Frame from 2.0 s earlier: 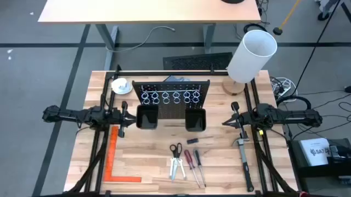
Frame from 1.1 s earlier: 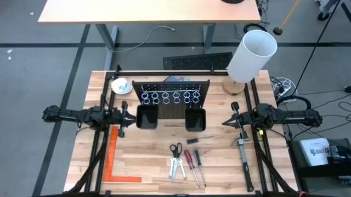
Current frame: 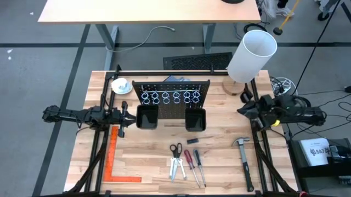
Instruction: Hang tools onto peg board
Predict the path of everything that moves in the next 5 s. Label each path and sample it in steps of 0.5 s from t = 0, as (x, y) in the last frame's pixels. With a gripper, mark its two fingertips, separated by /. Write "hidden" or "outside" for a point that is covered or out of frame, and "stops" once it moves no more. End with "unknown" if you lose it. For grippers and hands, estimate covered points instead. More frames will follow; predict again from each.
robot's left gripper: (140, 119)/(140, 121) (140, 119)/(140, 120) (135, 110)/(135, 111) (134, 111)/(134, 113) (132, 116)/(132, 116) stops
robot's right gripper: (237, 111)/(237, 110) (234, 104)/(234, 103) (220, 122)/(220, 122) (211, 142)/(211, 142) (215, 158)/(215, 158) (209, 159)/(209, 159) (199, 157)/(203, 152) (198, 157)/(202, 153) (193, 159)/(199, 154) (200, 154)/(204, 151) (200, 155)/(202, 152)

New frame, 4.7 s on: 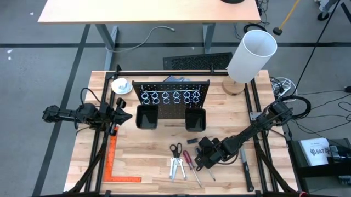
gray-handled screwdriver: (205, 163) (204, 159) (202, 155) (202, 146) (208, 118) (201, 98) (181, 80) (178, 77) (175, 81) (172, 85) (175, 88)
robot's right gripper: (201, 154)/(204, 151) (200, 154)/(202, 151) (201, 160)/(202, 156) (199, 145)/(198, 139) (211, 113)/(212, 107) (200, 99)/(202, 91) (177, 79)/(180, 72) (175, 75)/(179, 69) (170, 81)/(173, 75) (167, 82)/(170, 76) (168, 84)/(173, 76)

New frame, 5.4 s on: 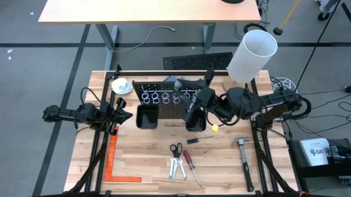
red-handled screwdriver: (191, 167) (191, 167) (191, 167) (191, 167) (191, 167) (190, 166) (187, 164) (187, 165) (181, 162) (174, 150) (168, 133)
robot's right gripper: (173, 88)/(177, 80) (178, 113)/(181, 103) (188, 150)/(189, 142) (188, 161)/(191, 154) (188, 164)/(193, 158) (185, 162)/(189, 157) (185, 160)/(188, 157) (185, 164)/(188, 161) (176, 163)/(179, 159) (165, 148)/(168, 143) (161, 130)/(165, 124)

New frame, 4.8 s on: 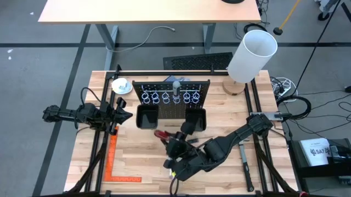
red-handled screwdriver: (168, 139) (167, 124) (169, 121) (172, 117) (177, 107) (177, 102) (178, 98) (199, 87) (224, 74) (219, 76) (201, 79)
robot's right gripper: (162, 137)/(165, 131) (161, 122)/(165, 117) (160, 122)/(164, 116) (166, 117)/(170, 109) (168, 106)/(170, 97) (162, 108)/(163, 99) (172, 102)/(172, 92) (204, 82)/(205, 72) (226, 67)/(227, 59) (218, 79)/(219, 71) (198, 79)/(199, 72)

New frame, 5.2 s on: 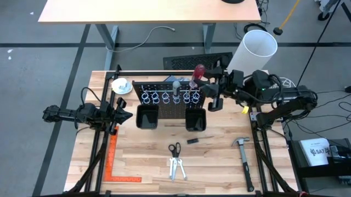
red-handled screwdriver: (195, 78) (190, 81) (188, 82) (187, 86) (186, 90) stops
robot's left gripper: (132, 115)/(132, 115) (132, 115)/(132, 115) (132, 115)/(132, 115) (133, 115)/(133, 115) (133, 115)/(133, 115) (133, 115)/(132, 115) (132, 115)/(131, 116) (109, 121)/(109, 121) (121, 116)/(121, 116) (143, 148)/(141, 150) (150, 168)/(148, 171)
robot's right gripper: (195, 78)/(196, 71) (187, 81)/(188, 74) (185, 82)/(186, 76) (183, 85)/(184, 78) (183, 86)/(185, 76) (192, 95)/(192, 83) (193, 145)/(189, 135) (189, 156)/(187, 149) (189, 150)/(188, 144) (189, 145)/(188, 139) (189, 145)/(188, 138)

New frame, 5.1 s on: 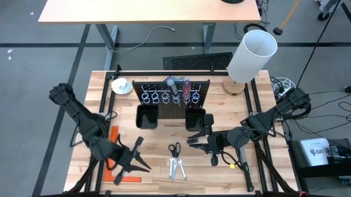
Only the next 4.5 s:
robot's left gripper: (151, 170)/(150, 173) (160, 191)/(159, 194) (169, 196)/outside (174, 184)/(174, 184) (173, 170)/(173, 170) (173, 159)/(173, 159) (172, 151)/(173, 152) (170, 145)/(173, 147) stops

